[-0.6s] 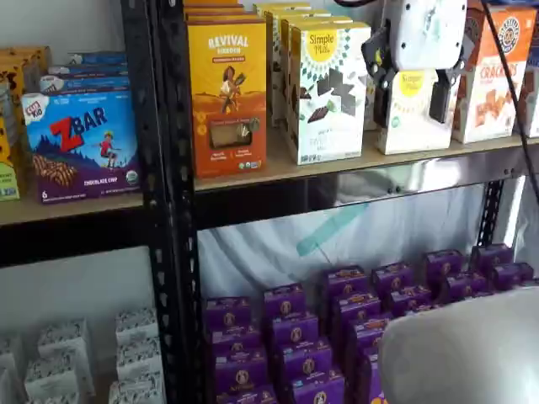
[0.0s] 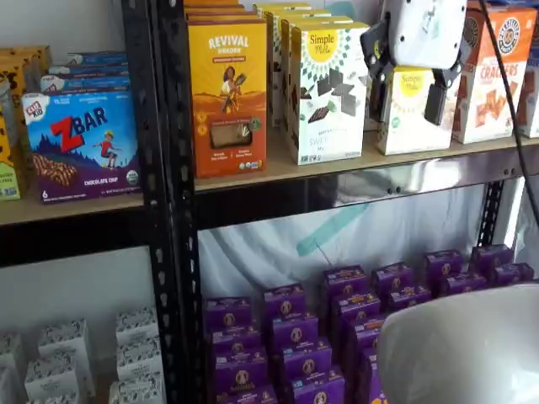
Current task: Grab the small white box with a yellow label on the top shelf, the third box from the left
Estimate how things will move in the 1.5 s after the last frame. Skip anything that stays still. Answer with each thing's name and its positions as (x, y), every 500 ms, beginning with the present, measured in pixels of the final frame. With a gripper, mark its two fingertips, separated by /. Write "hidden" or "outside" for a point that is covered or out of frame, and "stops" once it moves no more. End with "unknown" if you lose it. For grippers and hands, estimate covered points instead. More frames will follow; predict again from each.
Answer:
white gripper with black fingers: (376, 120)/(433, 124) (383, 115)/(436, 111) (391, 103)/(439, 98) (398, 99)/(444, 94)

